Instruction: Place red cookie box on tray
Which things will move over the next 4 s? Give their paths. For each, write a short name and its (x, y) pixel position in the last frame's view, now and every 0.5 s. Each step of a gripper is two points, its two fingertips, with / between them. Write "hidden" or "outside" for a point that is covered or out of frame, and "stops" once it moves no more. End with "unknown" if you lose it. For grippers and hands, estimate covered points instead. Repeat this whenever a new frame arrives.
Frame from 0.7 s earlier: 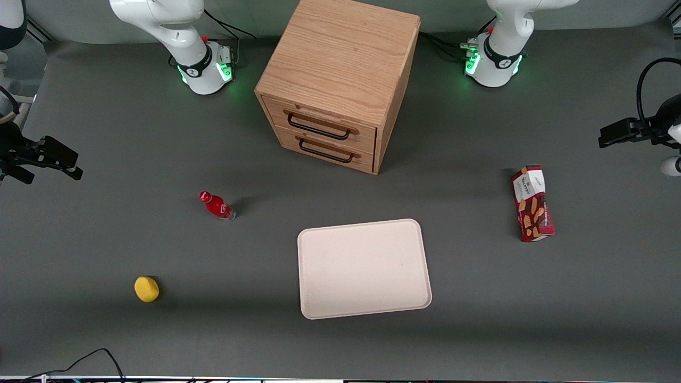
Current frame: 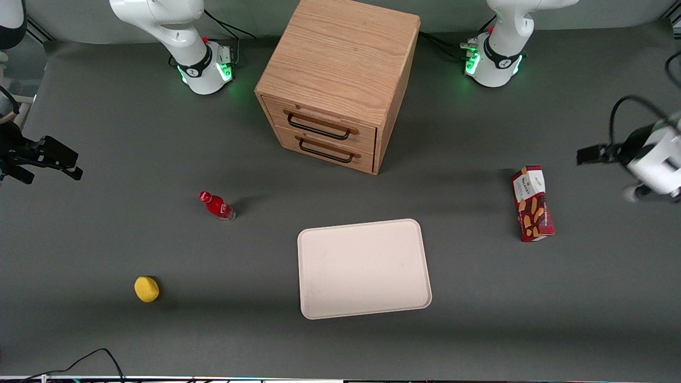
red cookie box: (532, 203) (532, 203) (533, 203) (548, 201) (548, 196) (461, 216) (444, 233) (427, 250) (416, 261)
right gripper: (578, 153)/(579, 162) (550, 180)/(557, 183) (525, 204)/(538, 202) (541, 201)/(554, 199) (542, 195)/(556, 192) (457, 213)/(471, 209) (451, 221)/(465, 218) (444, 230)/(459, 226) (441, 235)/(455, 231)

